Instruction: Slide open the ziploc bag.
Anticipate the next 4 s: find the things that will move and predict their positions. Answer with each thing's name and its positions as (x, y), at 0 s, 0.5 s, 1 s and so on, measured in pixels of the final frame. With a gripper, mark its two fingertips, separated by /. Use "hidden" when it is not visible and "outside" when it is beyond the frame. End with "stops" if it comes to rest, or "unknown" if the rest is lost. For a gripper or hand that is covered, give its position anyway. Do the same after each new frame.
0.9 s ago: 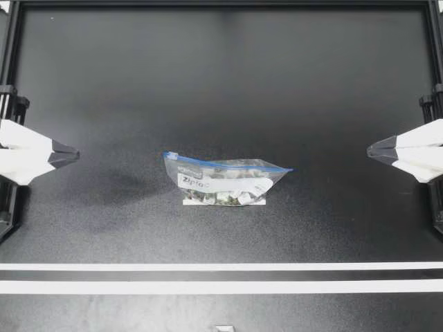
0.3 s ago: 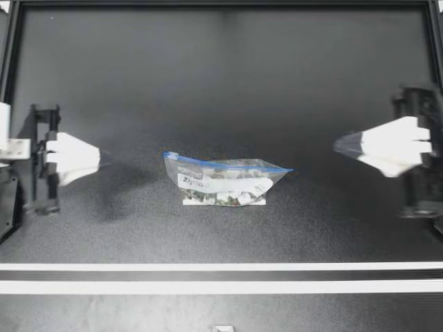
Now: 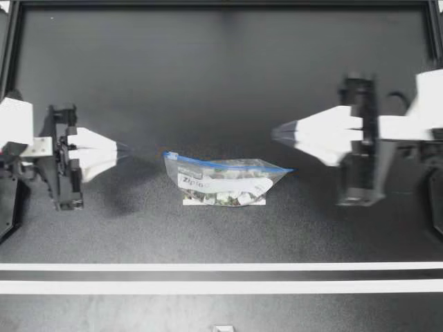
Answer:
small translucent zipper slider: (172, 156) (172, 156) (172, 156) (173, 160) (174, 163) (193, 164) (221, 165) (245, 165) (269, 166)
robot's left gripper: (122, 142)/(123, 148) (150, 140)/(154, 171) (166, 143)/(169, 173) (169, 157)/(169, 158) (168, 158)/(168, 158) (167, 159)/(167, 159) (162, 161)/(162, 161) stops
robot's right gripper: (289, 131)/(289, 130) (206, 157)/(208, 117) (178, 168)/(180, 132) (177, 177)/(179, 140) (182, 175)/(184, 147) (197, 164)/(198, 161) (240, 164)/(240, 161) (277, 162)/(277, 159) (288, 163)/(288, 160)

